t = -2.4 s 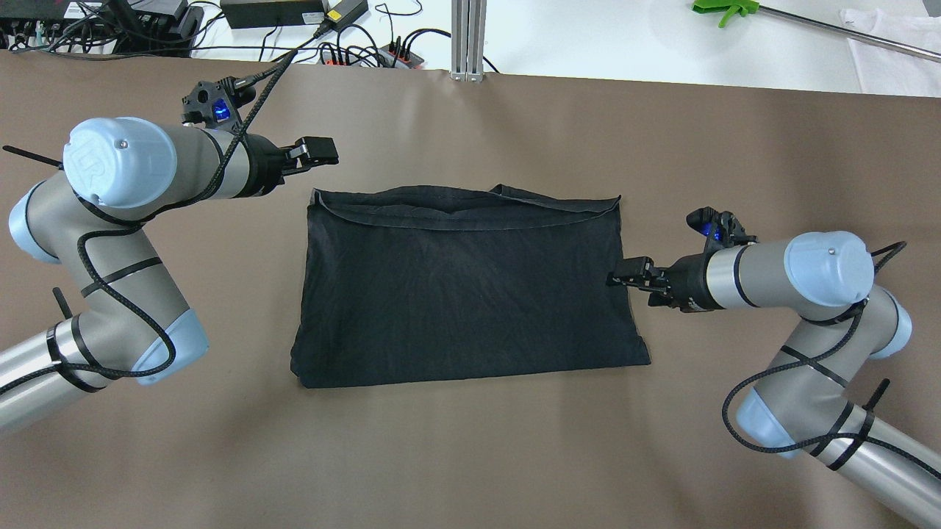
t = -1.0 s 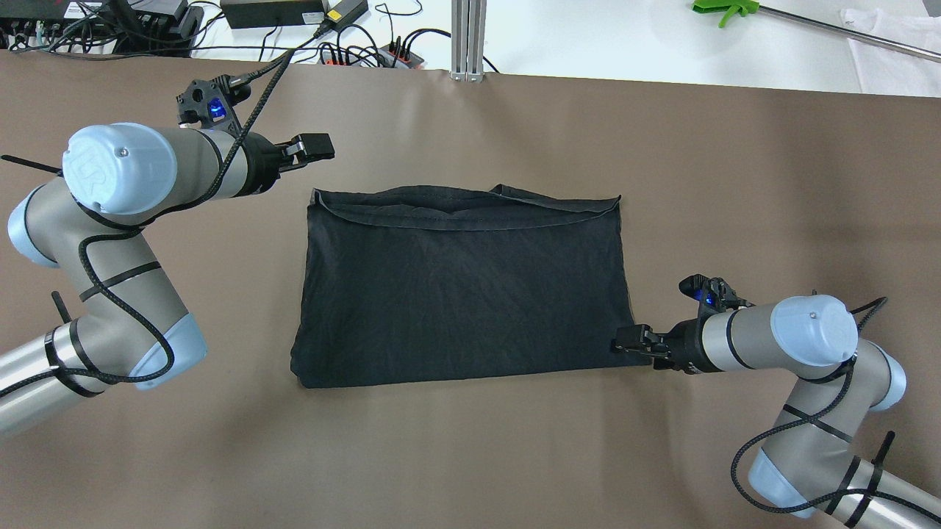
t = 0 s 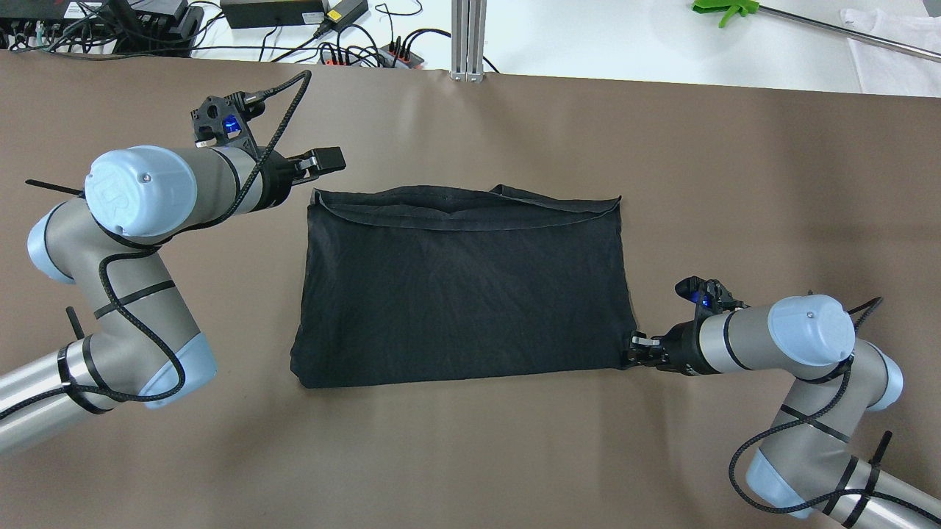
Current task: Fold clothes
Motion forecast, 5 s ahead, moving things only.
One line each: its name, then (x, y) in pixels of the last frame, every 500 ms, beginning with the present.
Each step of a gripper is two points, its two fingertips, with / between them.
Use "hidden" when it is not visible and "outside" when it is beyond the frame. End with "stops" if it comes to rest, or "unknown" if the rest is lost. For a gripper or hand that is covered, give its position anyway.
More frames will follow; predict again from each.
black folded garment: (466, 287) (456, 312) (447, 337) (449, 371) stops
robot's left gripper: (290, 180)/(339, 162) (284, 179)/(334, 161) (271, 177)/(321, 159) (254, 184)/(303, 165) (264, 203)/(313, 185) (261, 281)/(308, 260) (256, 323)/(303, 304) (251, 328)/(296, 311) (246, 331)/(292, 313) (249, 337)/(294, 320) (275, 335)/(293, 328)
robot's right gripper: (625, 358)/(627, 358) (598, 381)/(600, 382) (550, 468)/(552, 468) outside (513, 473)/(557, 482) (550, 379)/(594, 395) (562, 353)/(605, 369) stops

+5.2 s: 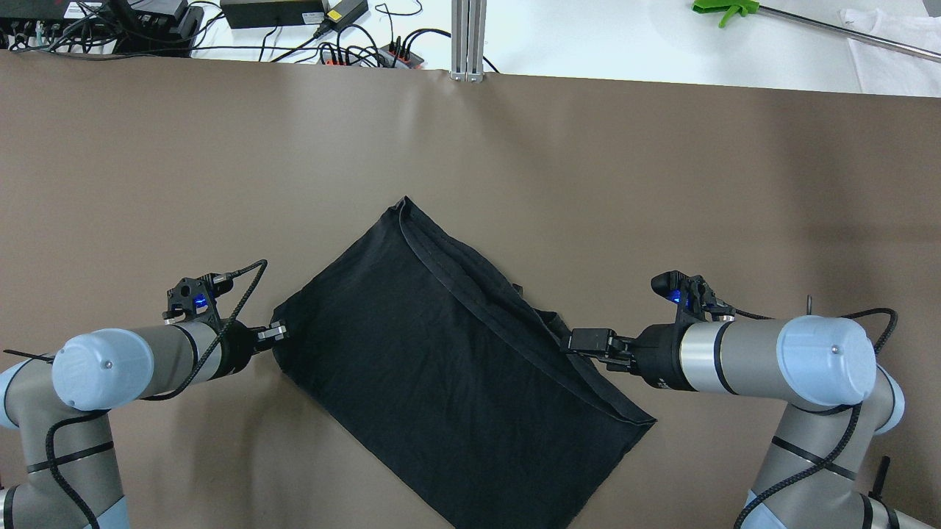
black folded garment: (451, 375) (452, 362) (453, 350) (454, 335) (451, 304) (450, 289) stops
robot's left gripper: (285, 335)/(289, 334) (289, 304)/(290, 304) (327, 227)/(328, 227) (399, 167)/(401, 166) (399, 138)/(400, 138) (379, 130)/(392, 126) (368, 121)/(414, 107) (327, 130)/(374, 114) (295, 136)/(342, 119) (288, 135)/(335, 118) (283, 137)/(330, 120)
robot's right gripper: (563, 345)/(606, 362) (564, 344)/(607, 361) (567, 342)/(609, 359) (570, 341)/(613, 358) (571, 340)/(613, 357) (570, 340)/(613, 357) (568, 335)/(613, 350) (559, 309)/(611, 312) (547, 320)/(600, 318) (525, 392)/(574, 378) (515, 440)/(560, 417)

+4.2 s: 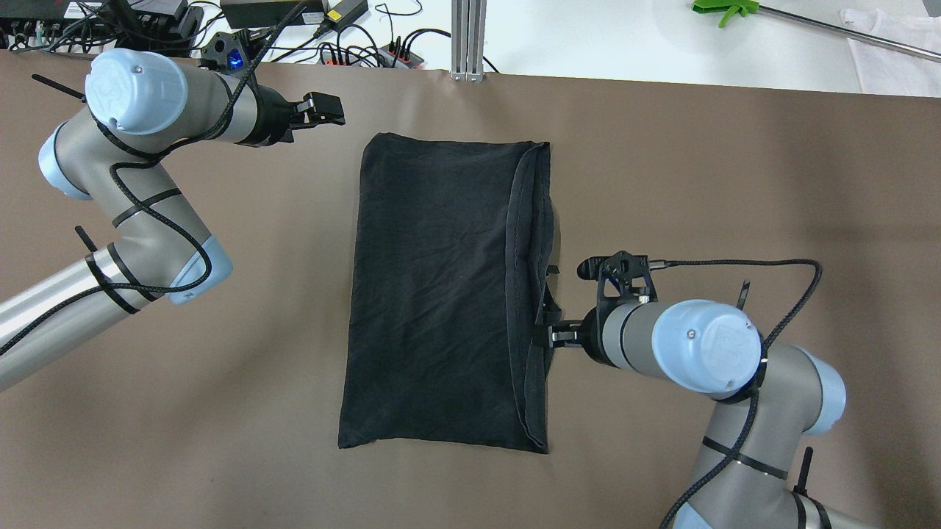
black folded garment: (450, 292) (450, 292) (450, 292) (450, 292) (450, 293) (453, 295) (455, 297) (458, 299) (462, 310) stops
robot's left gripper: (293, 135)/(340, 118) (286, 135)/(333, 119) (282, 137)/(329, 120) (279, 137)/(325, 121) (275, 134)/(321, 118) (274, 135)/(321, 118) (273, 133)/(320, 116) (262, 120)/(309, 104) (257, 118)/(305, 104) (261, 117)/(308, 103) (266, 115)/(314, 101)
robot's right gripper: (537, 344)/(589, 339) (521, 411)/(570, 393) (518, 443)/(560, 420) (523, 450)/(553, 432) (525, 453)/(547, 439) (537, 441)/(538, 441) (552, 418)/(553, 417) (576, 447)/(577, 447) (568, 475)/(570, 476) (556, 452)/(580, 458) (545, 379)/(597, 384)

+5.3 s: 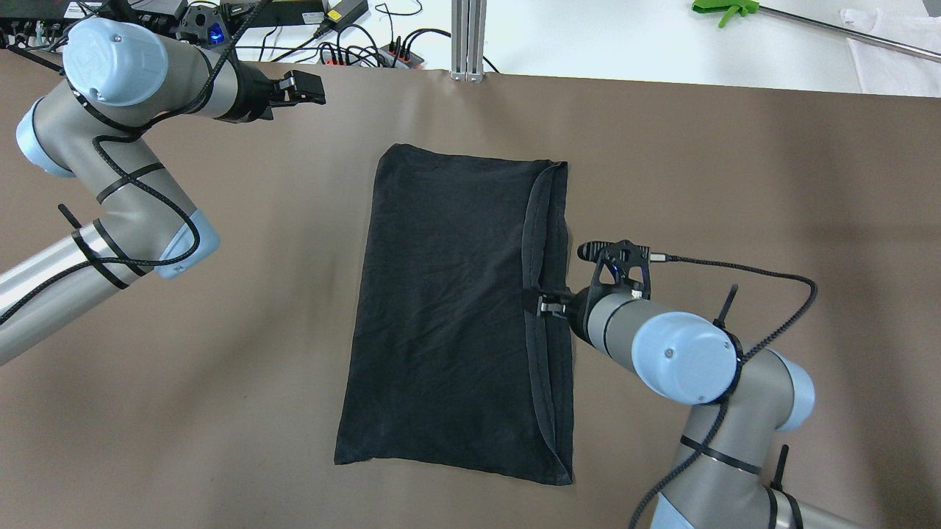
robot's left gripper: (274, 112)/(322, 98) (284, 107)/(332, 92) (300, 96)/(348, 82) (304, 93)/(353, 79) stops
robot's right gripper: (533, 290)/(585, 295) (517, 204)/(565, 208) (524, 174)/(568, 177) (519, 171)/(559, 174) (518, 174)/(546, 176) (531, 176)/(531, 176) (541, 171)/(541, 171) (566, 167)/(566, 167) (534, 158)/(556, 156) (519, 170)/(556, 168) (525, 175)/(543, 173)

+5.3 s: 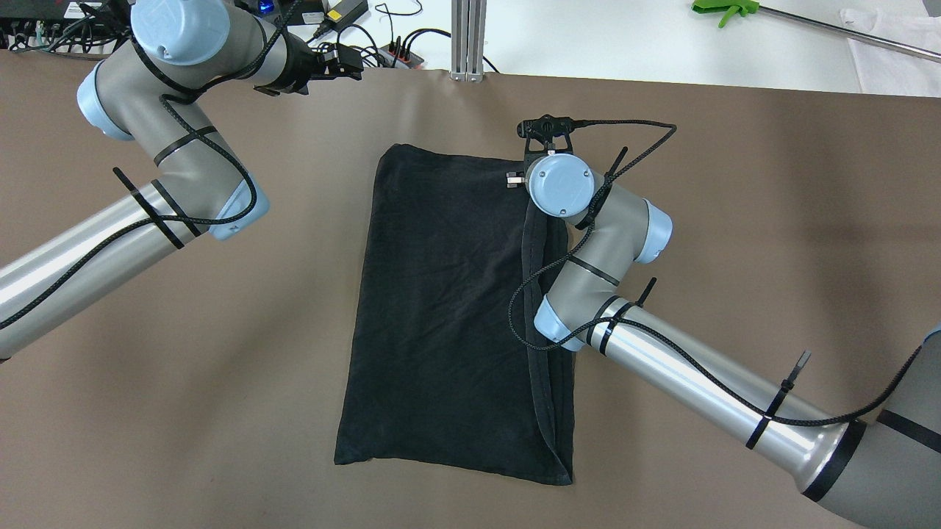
robot's right gripper: (538, 175)/(538, 175) (548, 177)/(548, 177) (533, 172)/(547, 171) (522, 177)/(563, 175) (537, 178)/(549, 178) (557, 183)/(558, 183) (585, 191)/(585, 191) (566, 186)/(593, 186) (555, 182)/(600, 187) (556, 193)/(600, 200) (555, 208)/(600, 213)

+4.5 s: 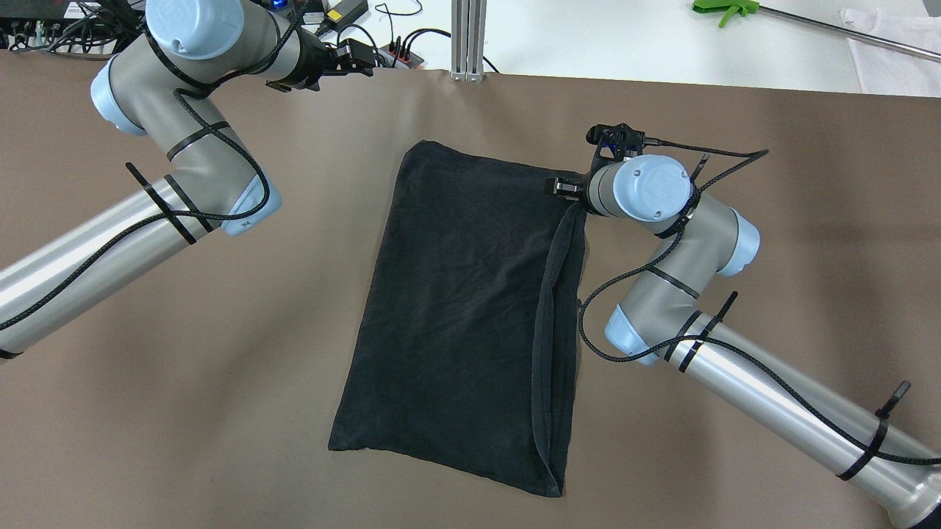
robot's left gripper: (320, 85)/(369, 71) (323, 86)/(371, 73) (323, 87)/(372, 73) (324, 87)/(372, 73) (325, 87)/(373, 74) (325, 88)/(374, 74) (328, 88)/(377, 74) (336, 92)/(385, 79) stops
robot's right gripper: (556, 193)/(600, 200) (555, 208)/(600, 213) (579, 230)/(625, 231) (601, 248)/(649, 249) (569, 244)/(618, 250) (545, 259)/(593, 264) (553, 267)/(600, 271) (601, 294)/(651, 298) (587, 293)/(639, 298) (511, 268)/(562, 273) (488, 287)/(537, 290)

